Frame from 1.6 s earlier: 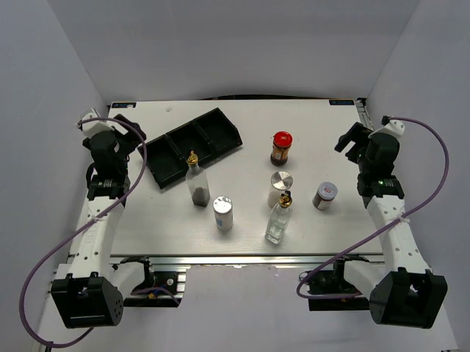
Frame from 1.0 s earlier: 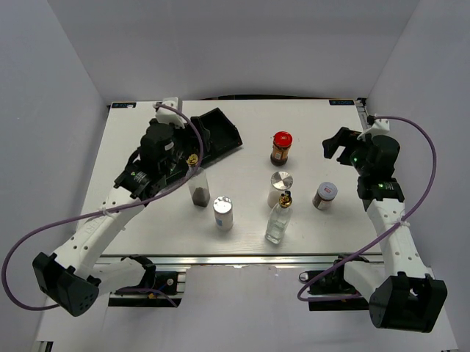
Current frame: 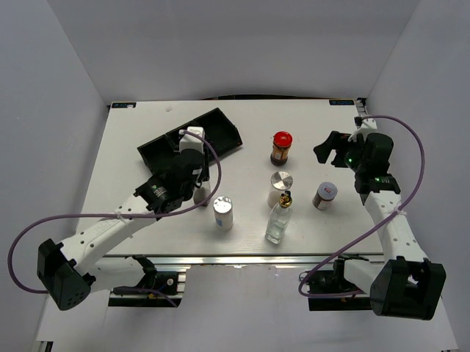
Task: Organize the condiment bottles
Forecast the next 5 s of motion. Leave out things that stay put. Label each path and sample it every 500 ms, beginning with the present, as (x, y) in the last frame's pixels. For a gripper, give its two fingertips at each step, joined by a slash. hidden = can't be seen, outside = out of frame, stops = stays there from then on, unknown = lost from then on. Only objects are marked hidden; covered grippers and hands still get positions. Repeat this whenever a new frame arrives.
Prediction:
gold-spout bottle with dark contents: (199, 183) hidden hidden hidden hidden hidden hidden hidden hidden (148, 136) (148, 136)
robot's left gripper: (193, 161)/(206, 162) (187, 156)/(199, 156) (164, 114)/(176, 111) (139, 108)/(150, 103) (134, 106)/(145, 101) (132, 116)/(141, 110) (134, 121)/(143, 115) (126, 124)/(147, 109) (132, 115)/(158, 104) (207, 157)/(232, 159) (215, 192)/(238, 200)
robot's right gripper: (315, 148)/(336, 149) (315, 148)/(335, 150) (319, 148)/(340, 150) (322, 148)/(344, 151) (325, 148)/(347, 151) (326, 149)/(349, 153) (326, 150)/(348, 154) (325, 149)/(347, 153) (325, 147)/(347, 152) (320, 147)/(341, 151) (316, 147)/(337, 151)

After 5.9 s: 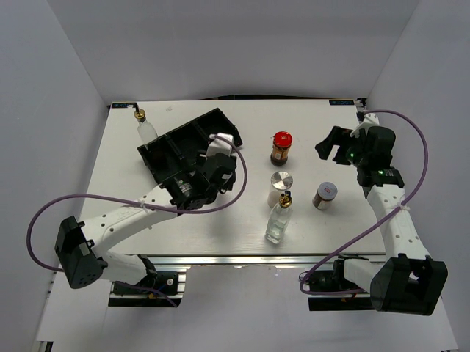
clear gold-spout bottle: (278, 220) (278, 220) (278, 220) (278, 220) (278, 220) (278, 220) (278, 220) (279, 220) (286, 219) stops
robot's left gripper: (209, 169)/(227, 173) (180, 118)/(198, 115) (175, 119)/(191, 116) (175, 122)/(190, 119) (173, 115)/(196, 112) (213, 127)/(236, 136) (248, 169)/(257, 193) (274, 177)/(279, 203) (285, 181)/(289, 208) (292, 188)/(294, 214) (301, 198)/(302, 208)
robot's right gripper: (317, 145)/(338, 148) (320, 143)/(341, 146) (320, 145)/(342, 149) (323, 146)/(344, 150) (325, 146)/(347, 151) stops

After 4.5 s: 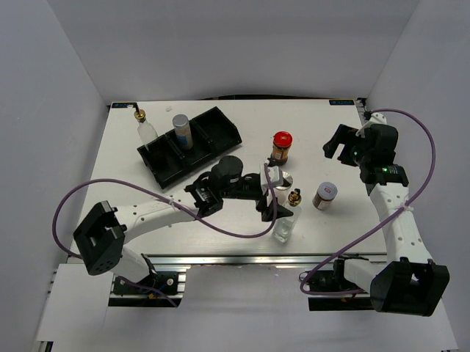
clear gold-spout bottle: (287, 219) (287, 217) (248, 188) (195, 159) (166, 148) (162, 147) (160, 146) hidden hidden (162, 149) (162, 149)
robot's left gripper: (291, 187)/(293, 214) (302, 199)/(302, 208) (265, 168)/(272, 175) (166, 136)/(176, 133) (144, 132)/(152, 127) (142, 128)/(149, 121) (144, 134)/(151, 127) (139, 143)/(157, 125) (134, 135)/(157, 119) (189, 125)/(214, 126) (266, 160)/(284, 177)

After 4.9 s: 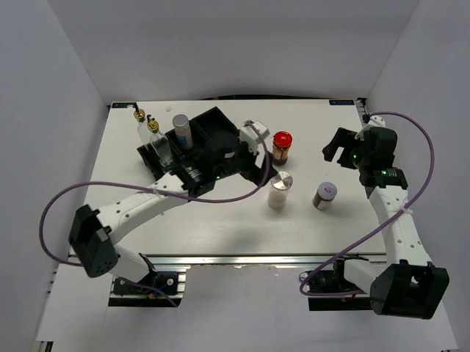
steel-lidded glass jar: (279, 191) (279, 191) (276, 185) hidden hidden (189, 139) (189, 139) hidden (189, 139) stops
robot's left gripper: (257, 155)/(276, 171) (275, 173)/(291, 190) (275, 176)/(289, 189) (222, 136)/(243, 140) (176, 125)/(196, 120) (177, 135)/(196, 130) (179, 129)/(201, 123) (214, 112)/(239, 115) (267, 132)/(284, 145) (273, 131)/(290, 145) (273, 137)/(286, 147)

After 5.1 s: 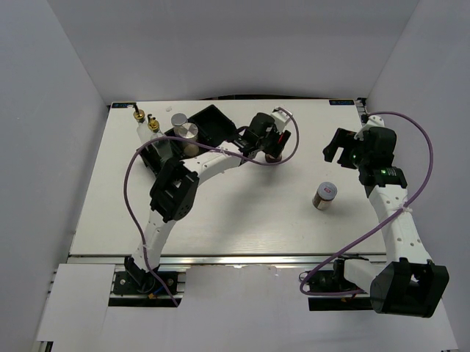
red-lidded sauce jar: (275, 147) (226, 110) (213, 111) (208, 118) stops
small white-lidded jar: (325, 196) (325, 196) (325, 196) (325, 196) (325, 196) (325, 196) (325, 196) (324, 196) (317, 188) (246, 132) (226, 128)
robot's left gripper: (269, 138)/(283, 148) (221, 103)/(239, 107) (201, 100)/(219, 101) (199, 111)/(216, 112) (193, 107)/(214, 106) (195, 95)/(217, 94) (192, 94)/(218, 95) (187, 138)/(210, 138) (169, 144)/(191, 139) (156, 151)/(178, 142) (152, 153)/(174, 143)
robot's right gripper: (325, 150)/(347, 155) (322, 147)/(344, 150) (320, 146)/(342, 149) (320, 148)/(342, 153) (317, 172)/(340, 177) (323, 186)/(347, 193) (317, 196)/(341, 203) (318, 192)/(337, 198) (312, 187)/(329, 189) (242, 128)/(257, 125) (216, 129)/(228, 124)

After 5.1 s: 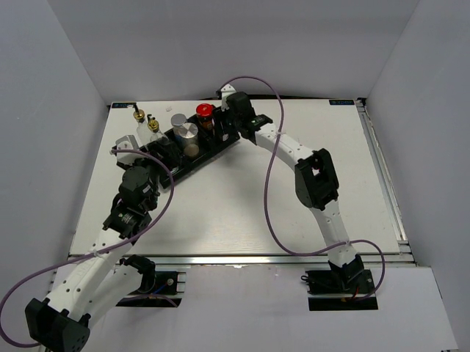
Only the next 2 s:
robot's left gripper: (151, 153)/(173, 143) (151, 154)/(174, 144) (154, 154)/(177, 145) (147, 159)/(170, 149) (118, 173)/(138, 154)
robot's right gripper: (216, 128)/(228, 123) (218, 118)/(218, 118) (217, 120)/(220, 119) (251, 120)/(273, 114) (306, 163)/(330, 169)

